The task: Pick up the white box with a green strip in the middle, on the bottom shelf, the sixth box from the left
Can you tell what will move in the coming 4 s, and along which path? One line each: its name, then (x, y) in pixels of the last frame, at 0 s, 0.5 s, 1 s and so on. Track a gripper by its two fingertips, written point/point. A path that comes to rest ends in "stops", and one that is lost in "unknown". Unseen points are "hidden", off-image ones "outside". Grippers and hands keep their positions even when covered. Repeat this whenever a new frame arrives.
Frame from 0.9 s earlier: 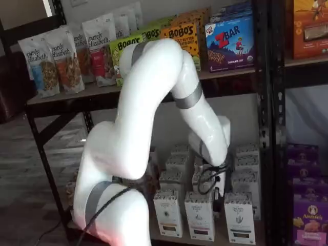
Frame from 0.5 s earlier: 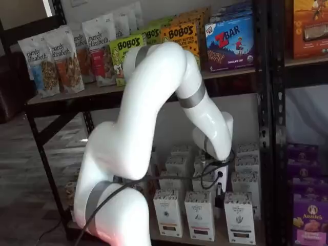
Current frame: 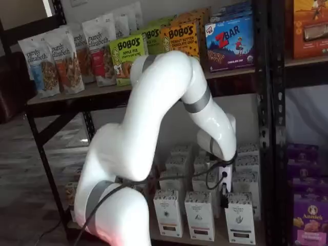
white box with green strip: (240, 218) (240, 218) (240, 218) (240, 218) (240, 218) (240, 218) (240, 219) (238, 223) (231, 231)
gripper: (224, 204)/(225, 187) (230, 204)/(230, 187) (232, 206)/(233, 189) (236, 209)/(236, 193) (235, 211)/(236, 196) (235, 211)/(235, 199) (234, 210)/(235, 199) (233, 213)/(233, 203) (225, 220)/(225, 209)

